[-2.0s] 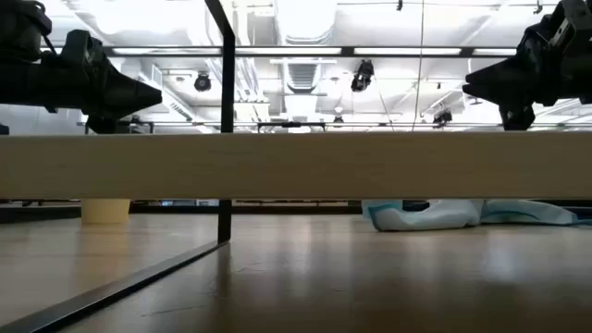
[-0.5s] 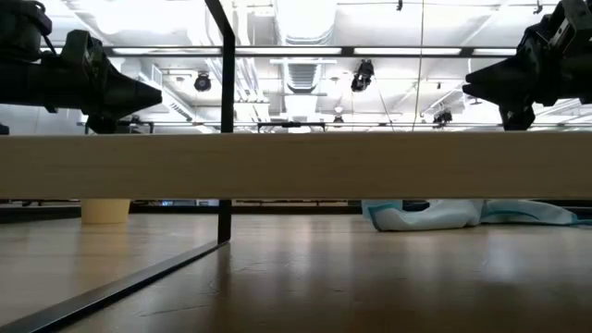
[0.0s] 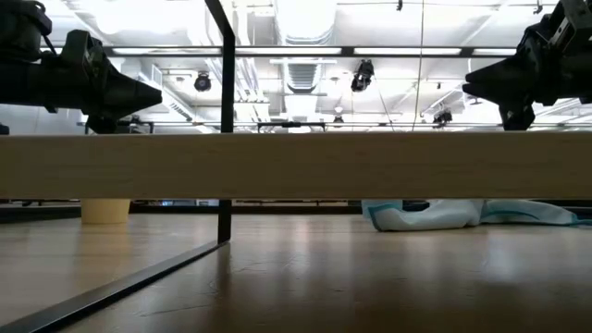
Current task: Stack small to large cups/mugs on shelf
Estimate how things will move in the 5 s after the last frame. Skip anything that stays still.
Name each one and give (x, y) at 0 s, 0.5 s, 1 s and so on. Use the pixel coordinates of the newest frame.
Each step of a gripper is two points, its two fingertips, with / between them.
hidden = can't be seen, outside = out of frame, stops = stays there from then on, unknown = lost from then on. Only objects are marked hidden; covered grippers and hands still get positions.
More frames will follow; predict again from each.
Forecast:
robot's left gripper: (160, 106)/(160, 102) (161, 98)/(161, 94) (161, 62)/(161, 58) (117, 20)/(116, 13) (98, 32)/(96, 24) (33, 25)/(26, 4) outside outside outside outside outside
robot's right gripper: (462, 95)/(460, 102) (462, 94)/(460, 103) (458, 85)/(457, 93) (462, 45)/(461, 52) (454, 45)/(453, 53) (453, 49)/(451, 57) (451, 65)/(449, 72) stops

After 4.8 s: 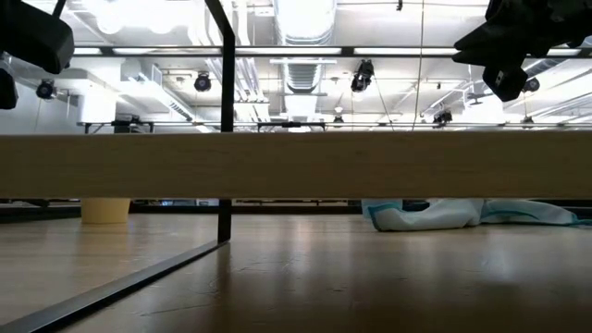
clear glass mug: hidden hidden hidden hidden hidden hidden hidden hidden hidden (310, 31) (307, 45)
robot's left gripper: outside outside outside (17, 22)/(17, 22) outside outside outside outside (293, 4)/(293, 4) (277, 19)/(277, 19) (276, 46)/(276, 46)
robot's right gripper: (451, 65)/(449, 73) (450, 65)/(449, 73) (451, 65)/(449, 73) (450, 66)/(449, 74) (450, 66)/(449, 74) (450, 66)/(449, 73) (450, 66)/(449, 73) (450, 66)/(449, 74) (454, 78)/(453, 85) (457, 84)/(455, 91) (456, 87)/(455, 94)

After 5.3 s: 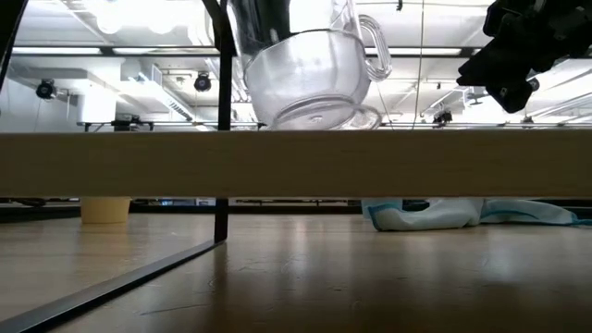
clear glass mug: (305, 54) (337, 56) (339, 57) (334, 57) (315, 58) (314, 59) (309, 64) (303, 76) stops
robot's left gripper: (279, 50)/(279, 50) (294, 53)/(294, 53) (311, 53)/(311, 53) (308, 55)/(308, 55) (296, 46)/(296, 46) (295, 49)/(295, 49) (294, 44)/(294, 43) (301, 51)/(303, 34) (313, 26)/(315, 7) (324, 2)/outside (248, 49)/(254, 43)
robot's right gripper: (455, 90)/(454, 97) (455, 89)/(454, 96) (455, 89)/(454, 96) (455, 92)/(454, 99) (462, 80)/(460, 88) stops

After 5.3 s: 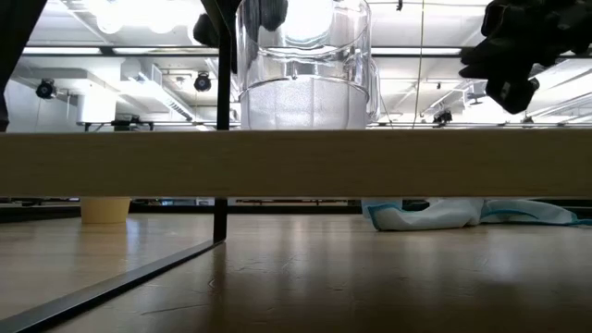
robot's left gripper: (237, 70)/(241, 67) (235, 85)/(238, 82) (233, 82)/(236, 78) (232, 71)/(234, 66) (231, 71)/(232, 67) (232, 71)/(232, 67) (232, 71)/(233, 67) (233, 71)/(233, 66) stops
robot's right gripper: (457, 82)/(455, 90) (425, 54)/(426, 57) (402, 69)/(403, 71) (387, 119)/(388, 120) (384, 155)/(384, 155) (386, 168)/(386, 168) (374, 170)/(375, 170) (376, 172)/(377, 173) (376, 179)/(376, 180) (376, 185)/(377, 185) (378, 180)/(378, 180)

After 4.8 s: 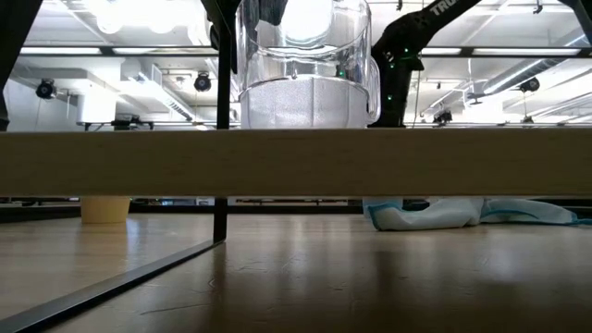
blue faceted cup: (382, 191) (390, 157) (409, 114) (469, 91) (505, 80) (471, 75) (465, 74) (468, 73) stops
robot's right gripper: (376, 186)/(376, 186) (383, 154)/(383, 154) (401, 98)/(401, 98) (459, 55)/(459, 56) (511, 44)/(510, 45) (442, 39)/(442, 40) (426, 39)/(425, 40) (438, 34)/(438, 36) (452, 25)/(447, 46) outside (407, 12)/(406, 30)

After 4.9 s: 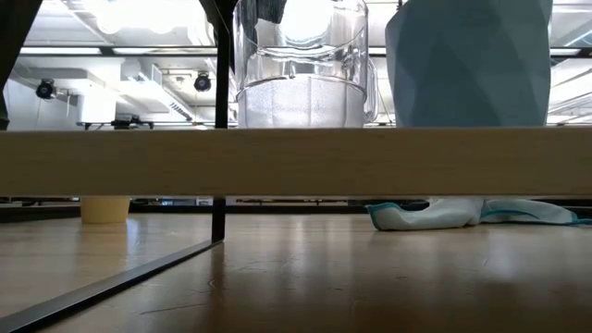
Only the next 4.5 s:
blue faceted cup: (470, 76) (470, 76) (470, 76) (475, 74) (502, 63) (523, 54) stops
robot's left gripper: (238, 72)/(237, 68) (237, 72)/(237, 68) (237, 71)/(237, 66) (237, 71)/(237, 66) (237, 71)/(238, 66) (239, 71)/(240, 66) (240, 70)/(241, 66) (224, 58)/(225, 53) (217, 48)/(218, 42) (155, 102)/(164, 100)
robot's right gripper: outside (394, 59)/(394, 59) (403, 100)/(403, 100) (423, 111)/(423, 111) (457, 123)/(457, 123) (516, 105)/(516, 105) (458, 88)/(458, 88) (396, 3)/(396, 3) (374, 12)/(373, 22) outside/(370, 14)

